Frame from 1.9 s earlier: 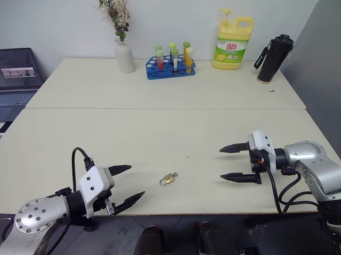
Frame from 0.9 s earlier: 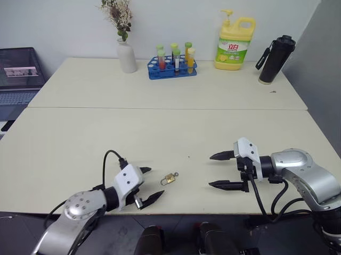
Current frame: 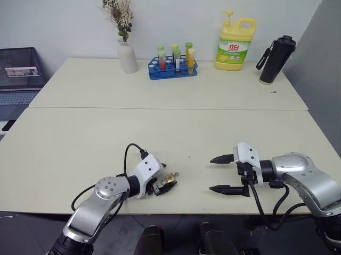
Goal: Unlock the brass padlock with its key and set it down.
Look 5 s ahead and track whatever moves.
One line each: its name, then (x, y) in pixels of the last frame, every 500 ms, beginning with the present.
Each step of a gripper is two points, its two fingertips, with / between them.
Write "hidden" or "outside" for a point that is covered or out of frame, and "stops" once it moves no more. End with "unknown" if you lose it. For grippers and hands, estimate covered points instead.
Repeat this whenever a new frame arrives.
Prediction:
brass padlock: (168, 180) (168, 178) (174, 161) (183, 152) (186, 150) (185, 148) (184, 148) (184, 149) (184, 150) stops
small metal key: (175, 175) (176, 174) (183, 157) (193, 150) (197, 148) (196, 146) (196, 147) (196, 148) (195, 149) stops
left gripper: (166, 165)/(177, 182) (171, 170)/(176, 179) (179, 154)/(182, 163) (191, 145)/(191, 154) (195, 143)/(194, 152) (193, 141)/(192, 150) (193, 142)/(192, 151) (193, 143)/(192, 151) (193, 144)/(191, 153) stops
right gripper: (209, 161)/(209, 188) (209, 161)/(208, 188) (210, 152)/(209, 178) (212, 145)/(206, 166) (206, 140)/(200, 155) (197, 144)/(195, 152) (195, 146)/(194, 150) (194, 147)/(194, 149) (195, 146)/(194, 149) (197, 144)/(195, 148) (194, 143)/(191, 154)

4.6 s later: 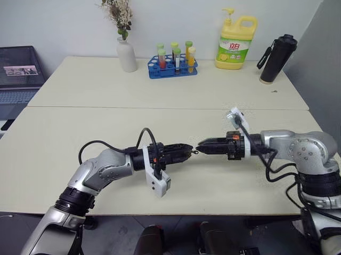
brass padlock: (184, 152) (184, 151) (183, 151) (183, 151) (187, 144) (191, 139) (188, 140) stops
small metal key: (194, 152) (194, 151) (194, 150) (194, 151) (197, 146) (201, 141) (198, 142) stops
left gripper: (193, 147)/(191, 155) (192, 146)/(190, 154) (192, 145)/(190, 154) (192, 145)/(190, 154) (181, 141)/(183, 159) (167, 133)/(175, 154) (174, 136)/(175, 140) (182, 137)/(181, 141) (183, 141)/(182, 144) (184, 140)/(184, 143) (185, 138)/(186, 140)
right gripper: (198, 144)/(196, 148) (193, 143)/(190, 156) (189, 144)/(186, 155) (187, 149)/(186, 152) (190, 144)/(189, 147) (193, 139)/(192, 143) (191, 140)/(189, 145) stops

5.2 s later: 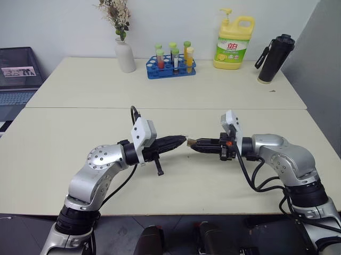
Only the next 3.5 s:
brass padlock: (188, 141) (188, 142) (189, 142) (191, 145) (194, 150) (197, 150) (199, 150) (201, 150)
small metal key: (199, 145) (199, 145) (199, 146) (201, 149) (204, 153) (206, 153) (207, 153) (208, 153)
left gripper: (186, 137)/(186, 139) (185, 136)/(186, 139) (182, 139)/(183, 143) (174, 145)/(177, 159) (167, 145)/(172, 174) (163, 145)/(169, 172) (158, 146)/(167, 171) (152, 146)/(163, 170)
right gripper: (192, 142)/(190, 147) (192, 142)/(190, 148) (192, 143)/(190, 148) (194, 146)/(193, 151) (198, 151)/(197, 155) (208, 146)/(204, 156) (217, 142)/(212, 158) (223, 139)/(217, 159)

